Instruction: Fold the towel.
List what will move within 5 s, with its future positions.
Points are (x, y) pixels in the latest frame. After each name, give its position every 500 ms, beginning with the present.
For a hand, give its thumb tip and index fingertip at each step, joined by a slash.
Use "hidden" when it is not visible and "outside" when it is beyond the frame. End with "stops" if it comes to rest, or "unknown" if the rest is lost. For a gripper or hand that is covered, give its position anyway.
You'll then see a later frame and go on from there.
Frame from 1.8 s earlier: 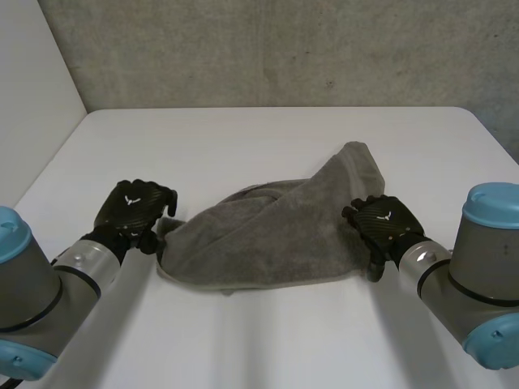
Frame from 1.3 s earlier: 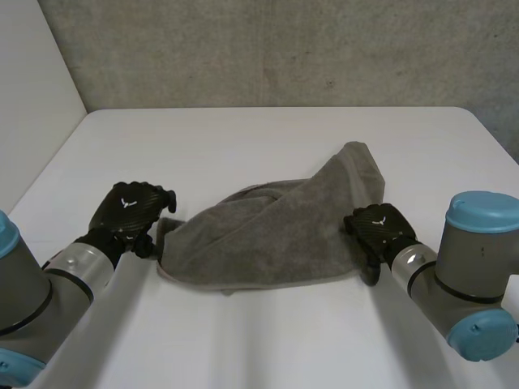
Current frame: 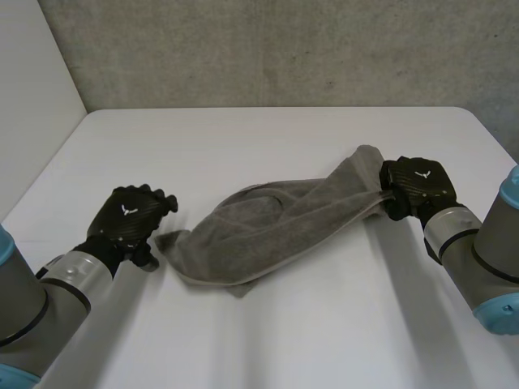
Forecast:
gray towel: (280, 223) (285, 223) (280, 212) (242, 152) (232, 80) (230, 61) (237, 123) (244, 184) (247, 207) (241, 199) (230, 185)
left robot hand: (154, 267)/(174, 210) (169, 268)/(186, 230) (162, 241)/(177, 216) (88, 130)/(100, 97) outside outside outside (116, 214)/(125, 186) (107, 205)/(114, 177) (90, 187)/(95, 158) (70, 161)/(75, 132)
right robot hand: (391, 212)/(384, 189) (393, 216)/(386, 192) (401, 203)/(392, 178) (427, 136)/(412, 111) outside outside outside (351, 274)/(331, 246) (354, 272)/(336, 244) (371, 251)/(352, 223) (403, 205)/(379, 176)

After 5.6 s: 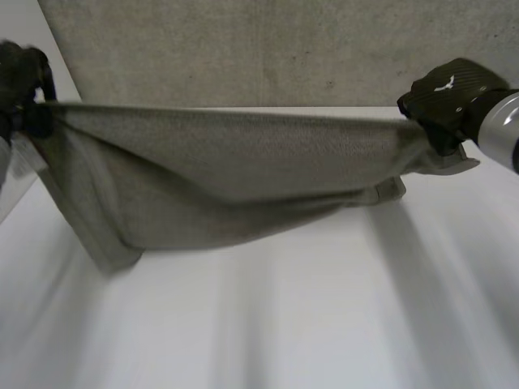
gray towel: (216, 169) (272, 32) (272, 166) (280, 191) (280, 211) (278, 216) (278, 217) (341, 220) (316, 225) (296, 227) (299, 227)
left robot hand: (46, 130)/(51, 101) outside (137, 165)/(145, 143) (75, 188)/(88, 156) (143, 190)/(155, 162) (145, 200)/(158, 133) (144, 215)/(152, 135) (143, 221)/(150, 138) (144, 221)/(151, 137) (153, 220)/(163, 135) (172, 223)/(186, 136)
right robot hand: (442, 150)/(412, 120) outside (405, 177)/(381, 151) (482, 188)/(453, 154) (418, 190)/(397, 165) (419, 199)/(395, 140) (418, 248)/(395, 201) (499, 198)/(489, 167) (342, 208)/(328, 185) (336, 236)/(300, 182) (384, 270)/(355, 227)

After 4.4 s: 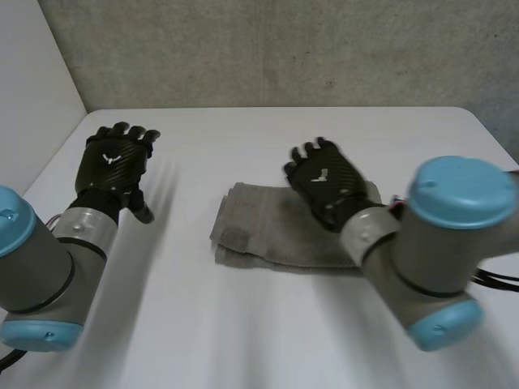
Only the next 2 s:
gray towel: (296, 227) (296, 227) (312, 228) (296, 231) (284, 233)
left robot hand: (149, 219)/(158, 134) (170, 225)/(184, 139) (183, 212)/(193, 122) (198, 197)/(207, 104) (210, 185)/(217, 91)
right robot hand: (325, 225)/(288, 169) (379, 277)/(349, 233) (401, 242)/(378, 204) (373, 229)/(346, 169) (350, 219)/(321, 140)

